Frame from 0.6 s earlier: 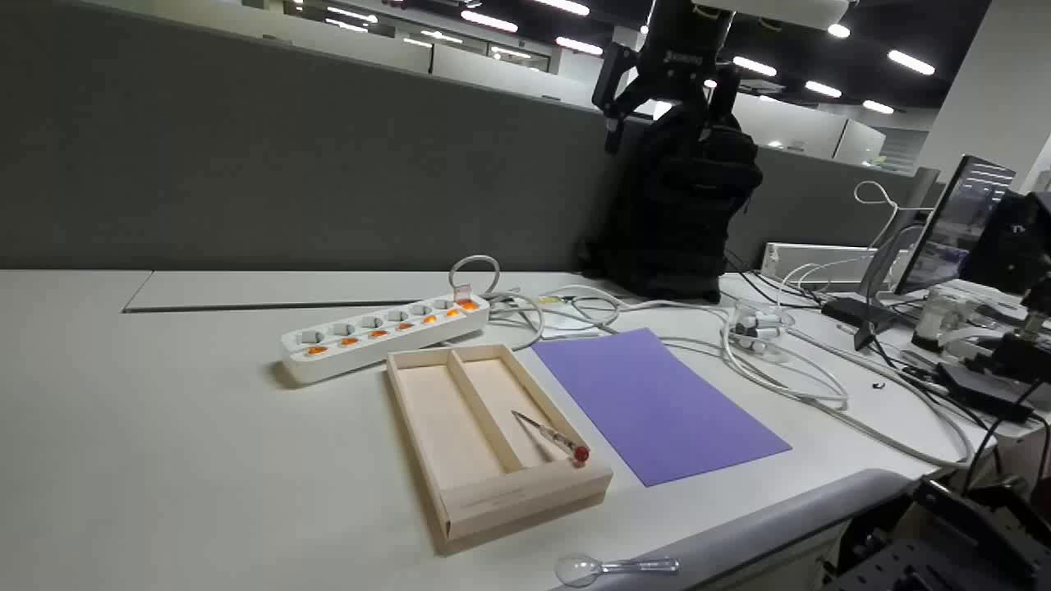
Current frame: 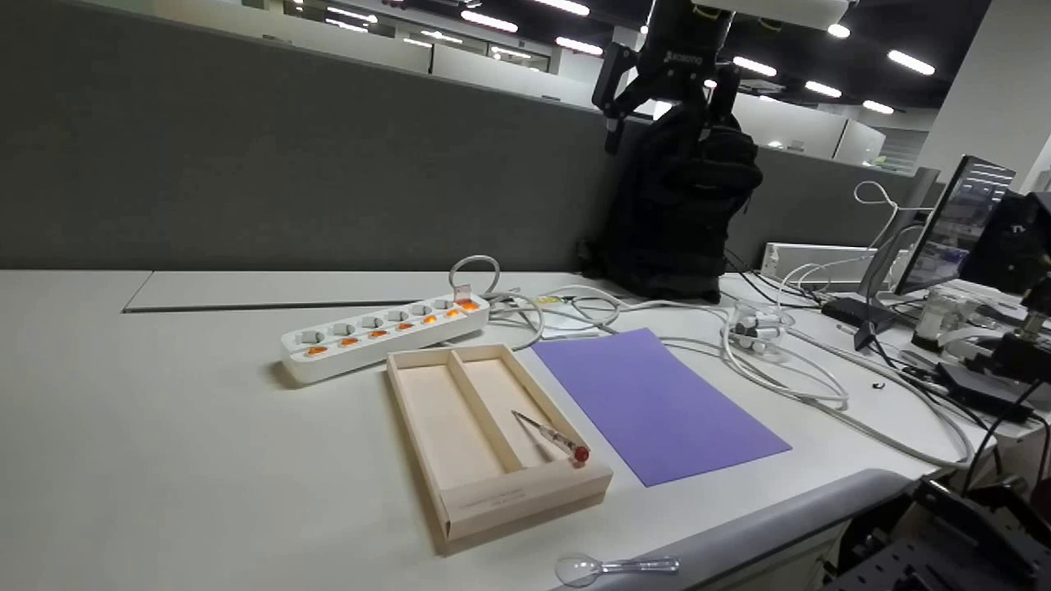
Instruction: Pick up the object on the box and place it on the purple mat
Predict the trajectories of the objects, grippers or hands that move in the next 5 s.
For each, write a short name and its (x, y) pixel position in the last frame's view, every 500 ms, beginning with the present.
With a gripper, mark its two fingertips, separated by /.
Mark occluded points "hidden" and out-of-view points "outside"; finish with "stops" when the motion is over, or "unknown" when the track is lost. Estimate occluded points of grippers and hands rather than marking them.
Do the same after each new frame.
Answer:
red-capped screwdriver: (555, 438) (555, 438) (555, 438) (555, 438) (555, 438) (555, 438) (555, 438) (555, 438) (555, 438) (540, 431) (534, 408)
wooden compartment box: (491, 440) (491, 440) (491, 440) (491, 440) (491, 440) (491, 440) (491, 440) (491, 440) (491, 440) (474, 429) (469, 431)
gripper: (680, 157)/(614, 151) (671, 168)/(605, 163) (620, 262)/(554, 261) (608, 334)/(545, 348) (617, 369)/(557, 391) (626, 391)/(568, 416) (632, 412)/(577, 440) (635, 427)/(580, 455) (621, 443)/(567, 469) (586, 451)/(559, 462) (562, 445)/(550, 449)

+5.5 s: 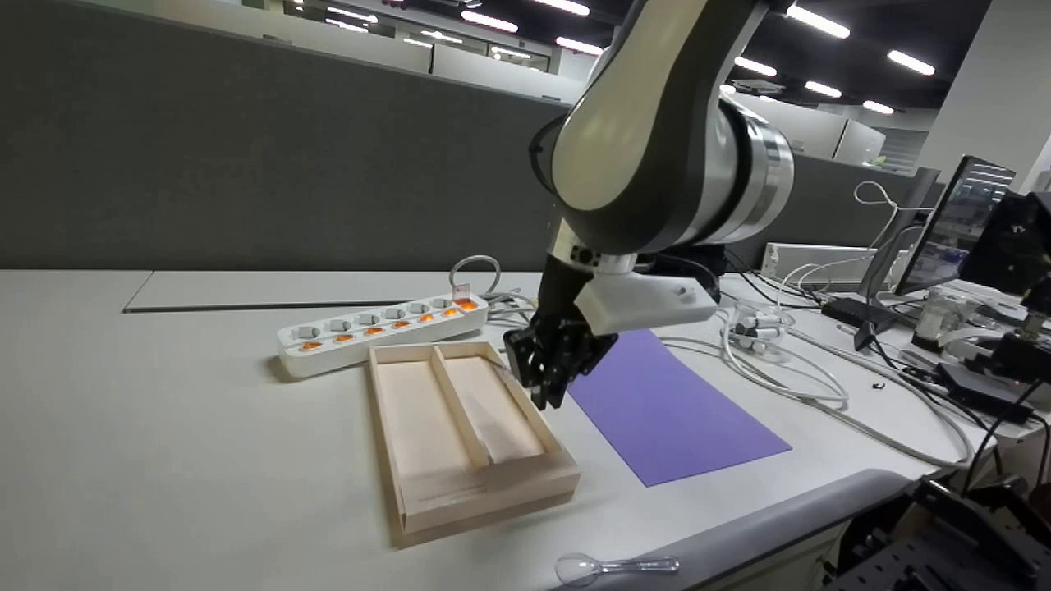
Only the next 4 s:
red-capped screwdriver: (529, 382) (597, 280) (639, 268) (634, 296) (630, 324) (626, 350) (624, 358) (622, 366) (621, 371)
gripper: (550, 401)/(538, 404) (617, 293)/(606, 294) (660, 286)/(648, 285) (653, 336)/(641, 334) (643, 360)/(631, 358) (635, 375)/(624, 373) (630, 389)/(618, 387) (635, 389)/(607, 383) (637, 366)/(584, 354)

